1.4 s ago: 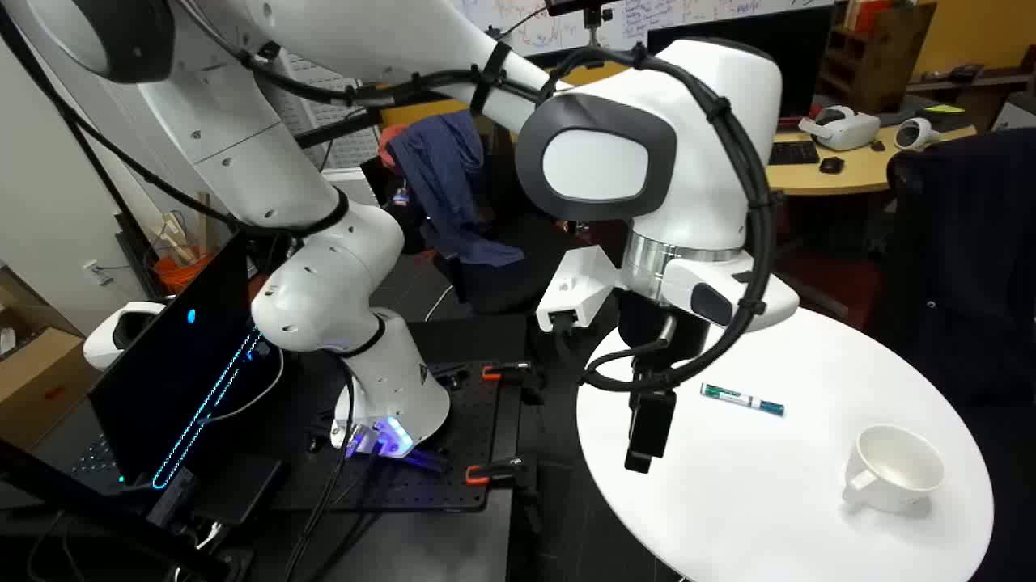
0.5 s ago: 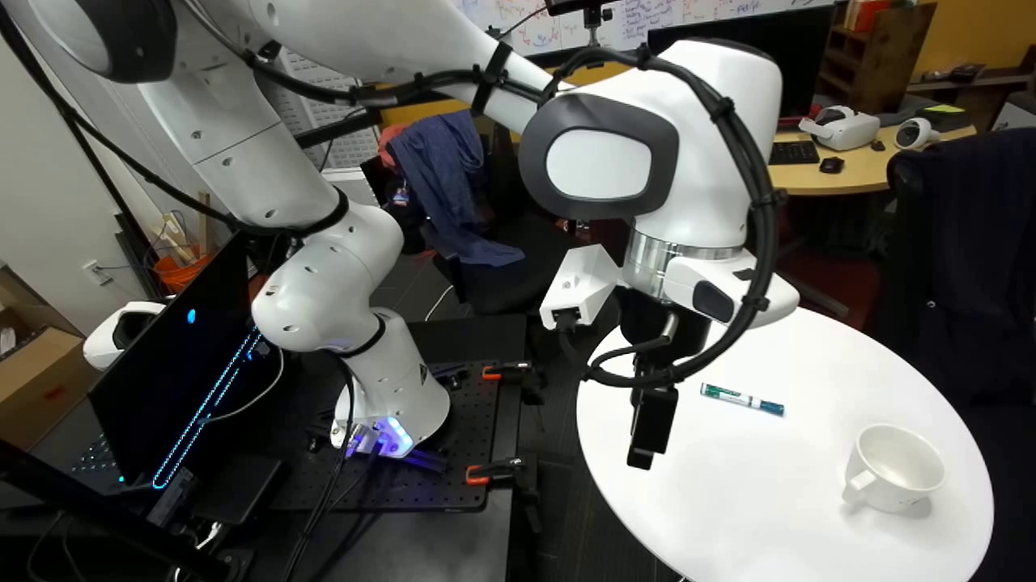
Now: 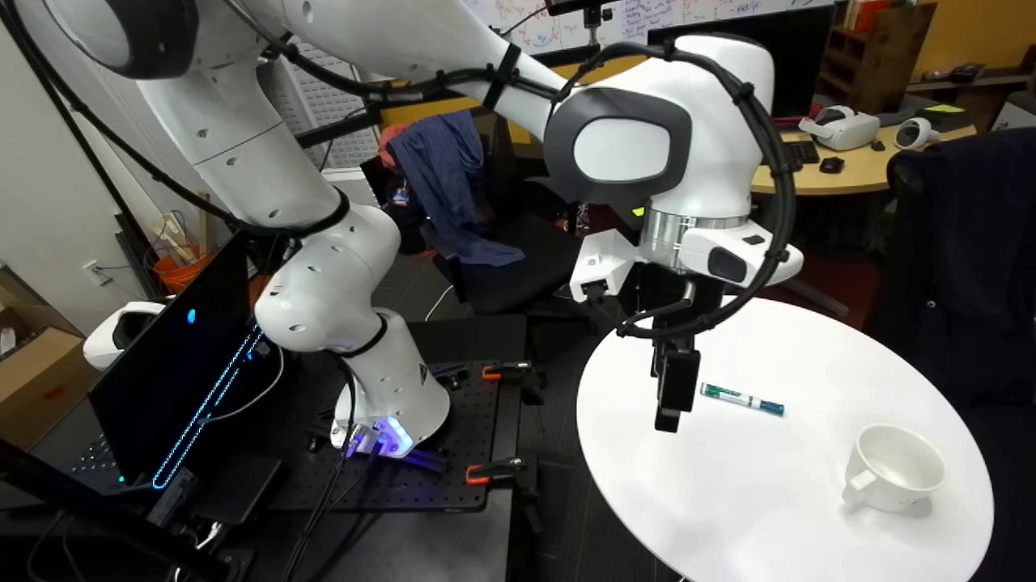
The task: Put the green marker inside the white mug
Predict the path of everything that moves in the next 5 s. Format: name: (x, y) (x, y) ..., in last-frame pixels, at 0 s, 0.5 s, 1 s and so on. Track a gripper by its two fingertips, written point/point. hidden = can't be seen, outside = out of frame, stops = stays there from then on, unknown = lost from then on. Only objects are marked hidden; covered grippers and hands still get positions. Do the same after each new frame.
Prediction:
gripper: (668, 428)/(661, 379) (683, 391)/(679, 352) (696, 382)/(698, 347) (726, 386)/(727, 352) (742, 394)/(743, 360) (742, 400)/(742, 368) (743, 402)/(743, 371) (737, 402)/(737, 372) (760, 402)/(762, 369) (758, 403)/(762, 372) (762, 388)/(763, 373)

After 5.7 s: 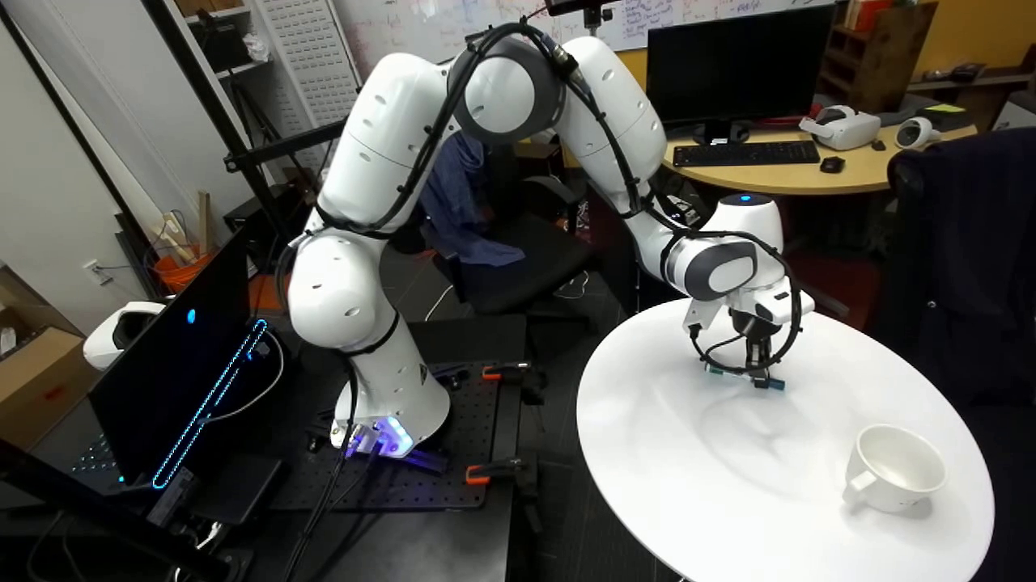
green marker: (746, 377) (754, 387) (766, 384) (783, 377) (804, 373) (827, 386) (860, 401) (884, 416) (906, 436) (924, 443) (942, 451)
gripper: (763, 385)/(763, 379) (772, 397)/(773, 391) (787, 393)/(788, 387) (804, 385)/(806, 378) (825, 379)/(829, 373) (847, 391)/(853, 385) (878, 406)/(889, 402) (898, 422)/(911, 420) (920, 443)/(935, 442) (940, 456)/(955, 455) (962, 454)/(977, 452)

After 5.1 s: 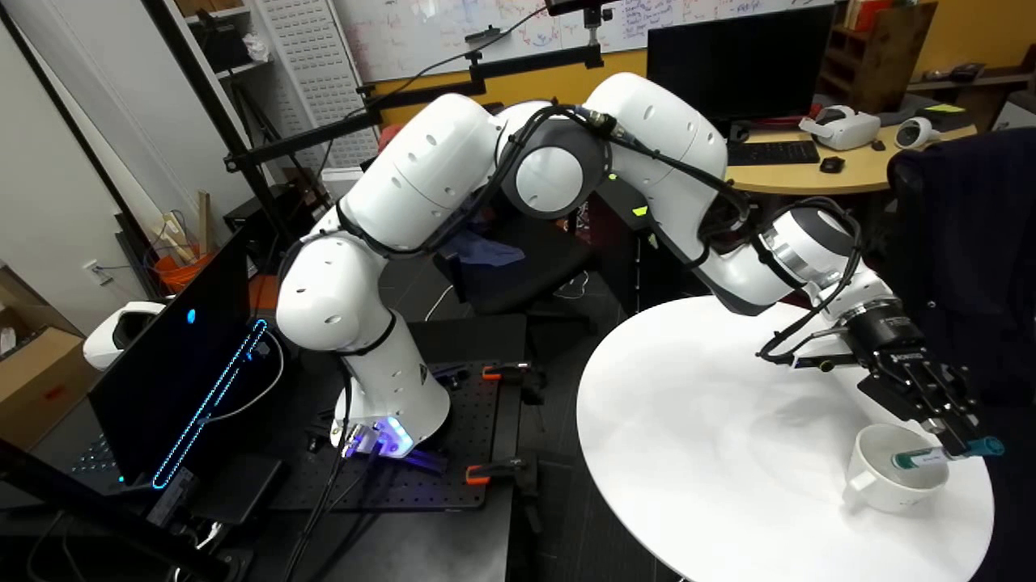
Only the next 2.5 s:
green marker: (947, 453) (901, 475) stops
gripper: (962, 452)/(979, 450) (939, 446)/(989, 439) (913, 433)/(976, 424) (899, 421)/(959, 410) (878, 406)/(910, 381) (860, 405)/(877, 374)

